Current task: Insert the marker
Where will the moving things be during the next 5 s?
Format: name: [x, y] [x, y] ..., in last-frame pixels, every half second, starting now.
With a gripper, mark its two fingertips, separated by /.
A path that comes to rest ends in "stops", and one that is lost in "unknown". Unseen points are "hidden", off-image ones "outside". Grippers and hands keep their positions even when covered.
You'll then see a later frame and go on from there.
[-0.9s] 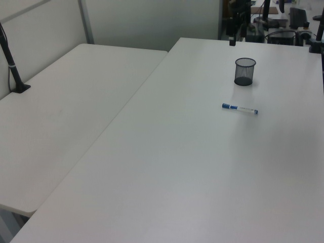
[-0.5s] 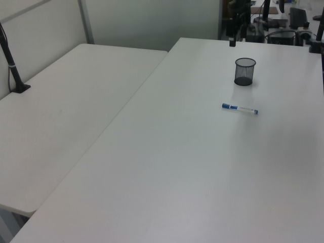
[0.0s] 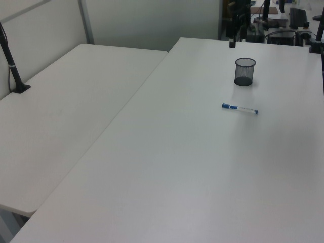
blue and white marker: [240, 109] [240, 109] [240, 109] [240, 109] [240, 109] [239, 112] [237, 110] [233, 79] [227, 57] [229, 49] [234, 50]
gripper: [242, 40]/[232, 48] [241, 42]/[231, 51] [232, 62]/[222, 70] [239, 86]/[229, 96] [236, 102]/[228, 111] [231, 108]/[228, 113] [230, 109]/[228, 111] [224, 76]/[222, 78] [222, 50]/[219, 51] [223, 40]/[220, 41] [230, 45]/[227, 46]

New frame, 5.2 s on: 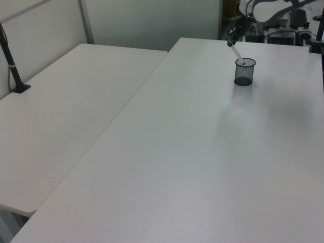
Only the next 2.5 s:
blue and white marker: [235, 52] [238, 51] [239, 55] [244, 66] stops
gripper: [231, 45]/[229, 46] [233, 43]/[231, 44] [236, 49]/[233, 50] [241, 49]/[231, 54] [246, 48]/[233, 56] [241, 47]/[231, 57]

